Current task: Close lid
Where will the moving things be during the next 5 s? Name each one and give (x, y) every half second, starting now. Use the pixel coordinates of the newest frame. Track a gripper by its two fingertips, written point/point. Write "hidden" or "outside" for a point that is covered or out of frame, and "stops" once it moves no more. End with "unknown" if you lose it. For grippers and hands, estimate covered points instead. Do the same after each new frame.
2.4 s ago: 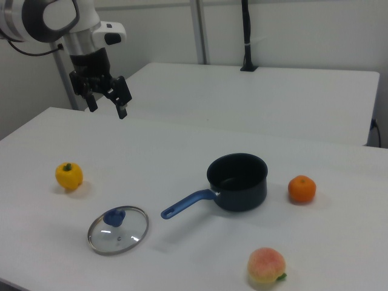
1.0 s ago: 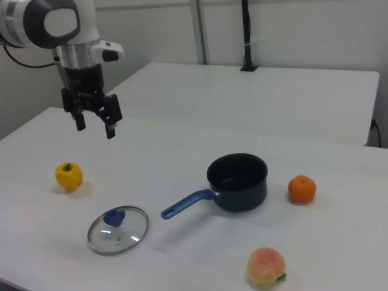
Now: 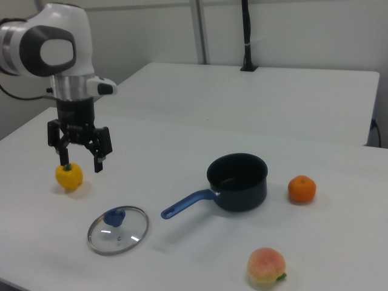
gripper: (99, 171)/(68, 165) (114, 190)/(85, 185) (124, 207)/(98, 203) (126, 212)/(101, 208) (128, 215)/(104, 211) (124, 217)/(100, 214) (122, 219)/(103, 216) (121, 219)/(105, 216) (122, 217)/(104, 214) (124, 216)/(105, 213) (127, 216)/(107, 214)

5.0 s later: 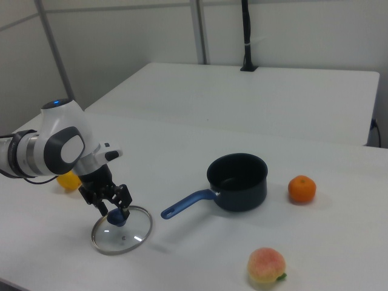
glass lid with blue knob: (122, 229) (122, 229) (123, 230) (124, 230) (122, 221) (121, 212) (129, 184) (146, 159) (188, 160) (213, 168) (231, 177)
gripper: (127, 216)/(107, 214) (131, 214)/(110, 212) (132, 216)/(111, 215) (131, 218)/(114, 218) (130, 220)/(113, 220) (127, 205)/(110, 206) (129, 174)/(112, 174) (150, 145)/(134, 145) (198, 147)/(182, 145) (230, 162)/(213, 160) (240, 167)/(223, 164)

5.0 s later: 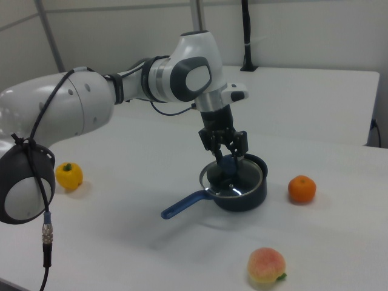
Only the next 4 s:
glass lid with blue knob: (231, 177) (234, 173) (237, 168) (239, 167) (238, 169) stops
gripper: (240, 167)/(223, 164) (242, 165)/(225, 162) (248, 156)/(230, 154) (247, 159)/(230, 156) (247, 161)/(229, 158) (246, 154)/(221, 151) (184, 132)/(163, 125) (126, 116)/(104, 107) (123, 113)/(95, 108)

